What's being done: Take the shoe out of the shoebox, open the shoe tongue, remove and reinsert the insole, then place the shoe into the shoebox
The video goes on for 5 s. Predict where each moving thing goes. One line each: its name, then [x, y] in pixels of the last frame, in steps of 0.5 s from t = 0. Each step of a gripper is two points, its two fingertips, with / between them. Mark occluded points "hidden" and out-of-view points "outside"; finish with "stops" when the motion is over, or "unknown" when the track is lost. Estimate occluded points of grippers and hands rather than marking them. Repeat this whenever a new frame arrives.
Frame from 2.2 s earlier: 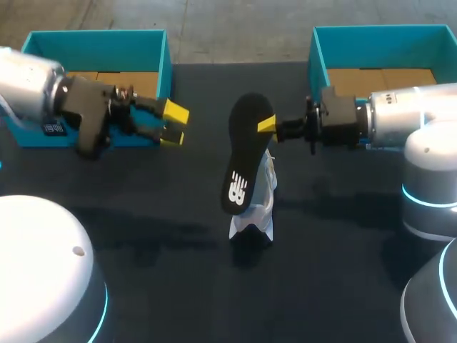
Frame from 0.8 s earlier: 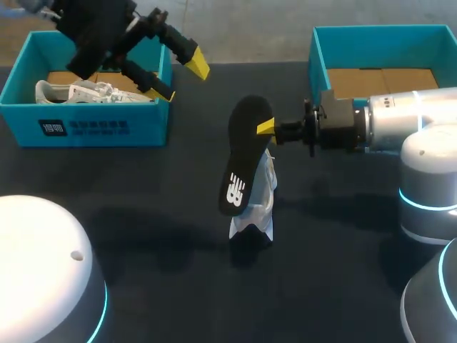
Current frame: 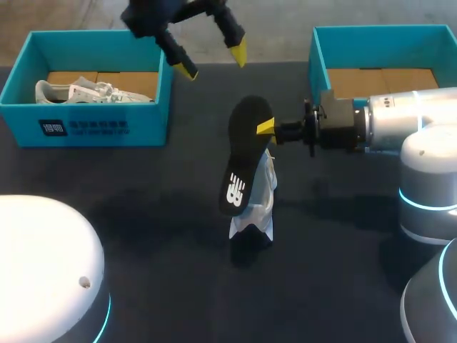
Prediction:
black insole with blue underside: [246, 154] [246, 154] [246, 154] [246, 154] [246, 154] [246, 154] [246, 154] [246, 154] [246, 154] [242, 154] [236, 153]
robot's left gripper: [242, 61]/[198, 73] [259, 65]/[211, 69] [264, 73]/[215, 69] [261, 72]/[212, 75] [229, 79]/[189, 93] [215, 75]/[191, 101] [192, 77]/[190, 109] [185, 87]/[189, 121] [185, 81]/[187, 116] [188, 91]/[191, 123] [202, 101]/[205, 133]

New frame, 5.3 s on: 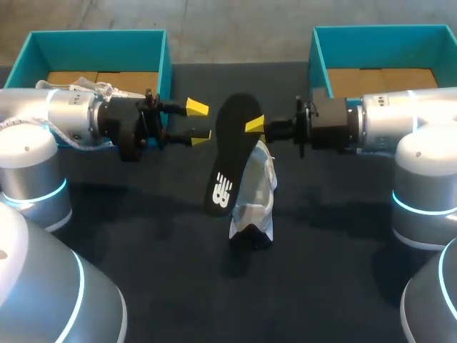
black insole with blue underside: [233, 153] [224, 150] [219, 148] [218, 148] [218, 147] [215, 148] [200, 157] [186, 172] [176, 190] [180, 196] [190, 196]
robot's left gripper: [208, 112]/[210, 133] [216, 121]/[218, 135] [219, 122]/[220, 132] [220, 124]/[220, 126] [221, 124]/[221, 126] [220, 122]/[220, 125] [207, 130]/[208, 132] [193, 148]/[193, 151] [190, 172]/[190, 175] [196, 186]/[196, 190] [195, 185]/[195, 188]
robot's right gripper: [245, 129]/[245, 131] [235, 126]/[235, 127] [231, 125]/[232, 126] [231, 125]/[231, 126] [231, 124]/[232, 127] [231, 112]/[237, 140] [253, 123]/[262, 156] [275, 143]/[284, 178] [278, 184]/[286, 220] [277, 209]/[284, 245] [276, 210]/[284, 246]

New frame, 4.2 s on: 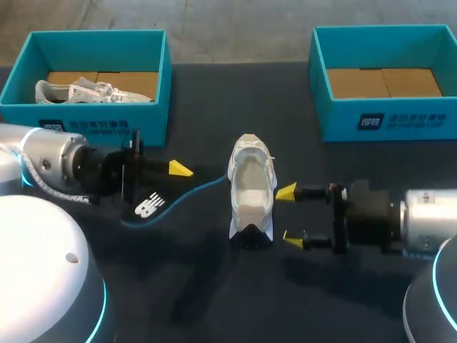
black insole with blue underside: [174, 196] [184, 196] [194, 196] [204, 196] [211, 194] [219, 190] [225, 190] [229, 193] stops
robot's left gripper: [191, 176]/[190, 179] [196, 185]/[196, 189] [198, 187]/[198, 190] [217, 192]/[216, 196] [221, 190]/[221, 193] [228, 188]/[228, 191] [234, 189]/[234, 192] [237, 191]/[237, 194] [240, 191]/[240, 194] [237, 190]/[237, 193] [231, 189]/[231, 192]
robot's right gripper: [277, 198]/[284, 233] [276, 210]/[284, 245] [276, 211]/[284, 246] [274, 218]/[282, 251] [267, 210]/[276, 240] [261, 204]/[270, 234] stops

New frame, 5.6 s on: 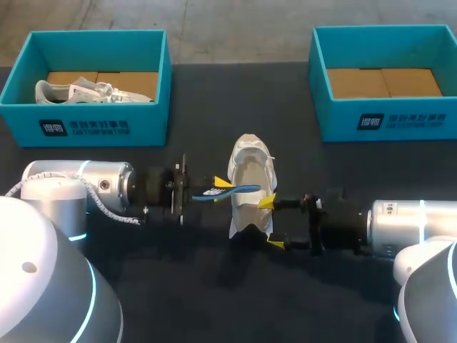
black insole with blue underside: [226, 191] [229, 191] [232, 191] [235, 191] [239, 191] [239, 190] [238, 193] stops
robot's left gripper: [233, 188]/[233, 191] [237, 188]/[236, 191] [238, 187]/[238, 190] [243, 188]/[242, 191] [246, 189]/[246, 191] stops

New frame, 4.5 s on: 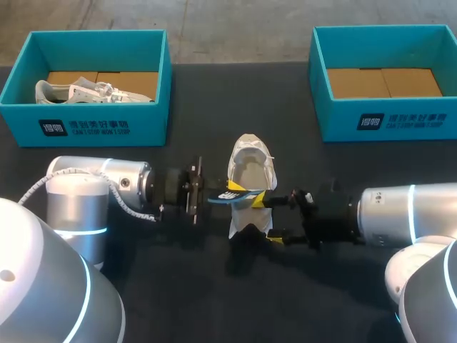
black insole with blue underside: [239, 195] [240, 195] [240, 195] [242, 194] [245, 193] [245, 192] [245, 191] stops

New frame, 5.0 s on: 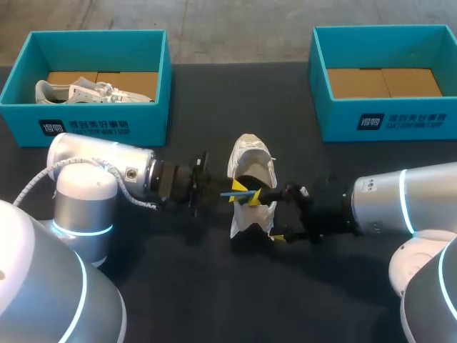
black insole with blue underside: [246, 188] [247, 186] [250, 185] [248, 185] [248, 185] [249, 185] [249, 183] stops

